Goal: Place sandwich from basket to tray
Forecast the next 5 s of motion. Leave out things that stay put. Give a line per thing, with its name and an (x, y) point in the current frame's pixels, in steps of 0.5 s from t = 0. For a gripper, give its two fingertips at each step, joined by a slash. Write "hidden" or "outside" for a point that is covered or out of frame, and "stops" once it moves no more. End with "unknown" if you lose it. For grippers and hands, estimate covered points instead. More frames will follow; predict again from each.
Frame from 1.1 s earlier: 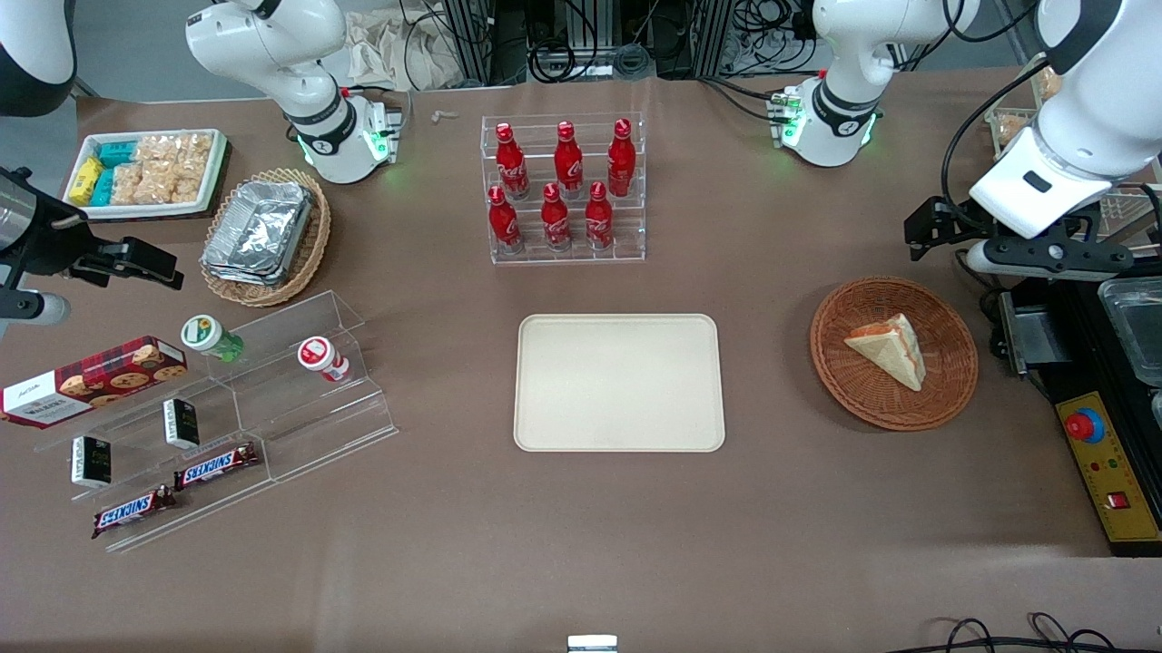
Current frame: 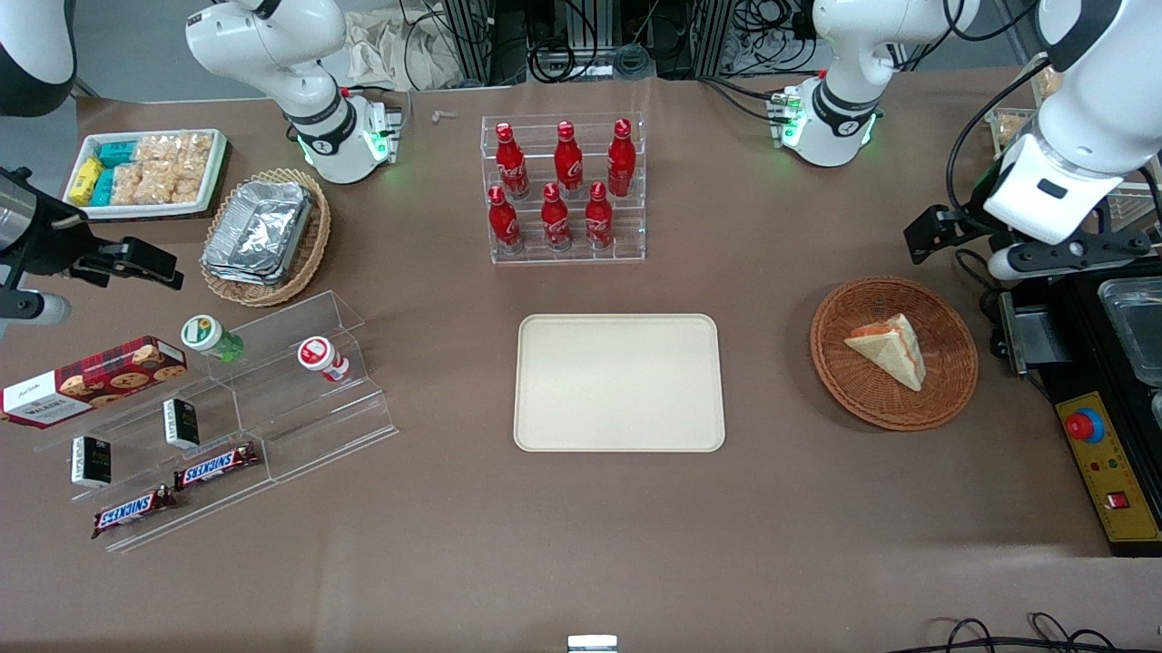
gripper: (915, 259)/(986, 250) (914, 265)/(977, 241) (930, 283)/(984, 251) (919, 308)/(961, 273) (908, 323)/(947, 288) (901, 340)/(935, 304) (900, 346)/(930, 309) (889, 353)/(916, 316) (889, 355)/(916, 318) (883, 358)/(903, 328) (891, 354)/(900, 341)

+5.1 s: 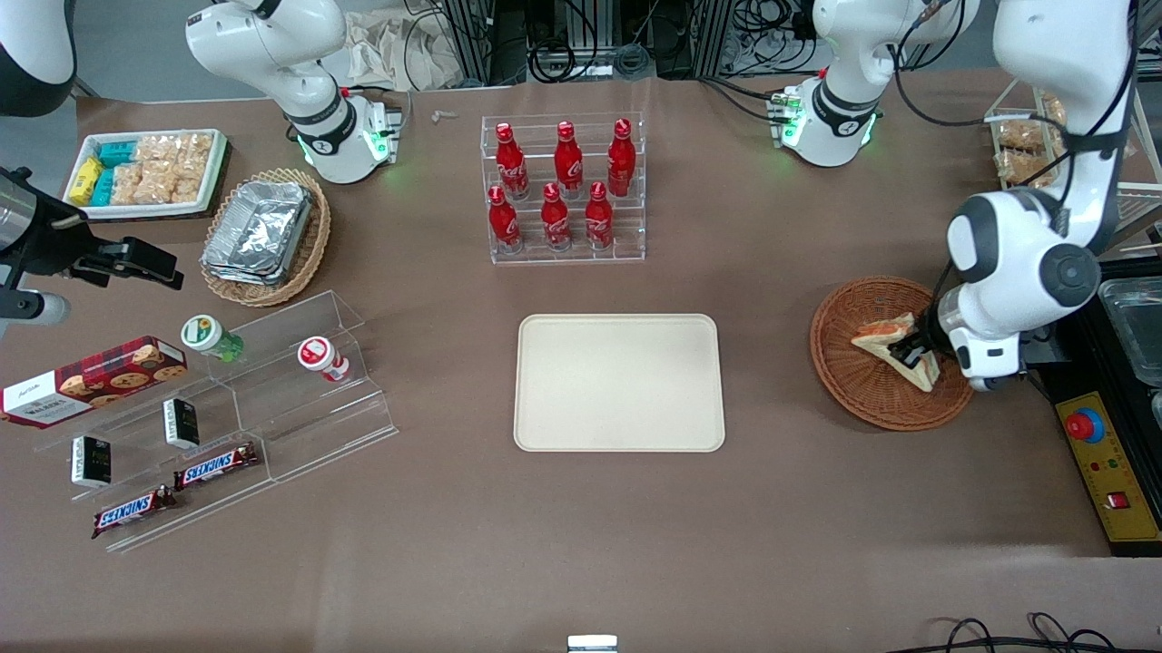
triangular sandwich: (901, 348) (866, 335) (802, 338) (727, 359) (706, 374) stops
gripper: (894, 353)/(903, 340) (895, 330)/(903, 322) (797, 323)/(808, 318) (716, 336)/(727, 334) (698, 363)/(708, 362) (696, 368)/(706, 367) (684, 369)/(717, 369) (679, 371)/(728, 370) (730, 341)/(790, 337) (791, 312)/(857, 307) (909, 290)/(978, 286)

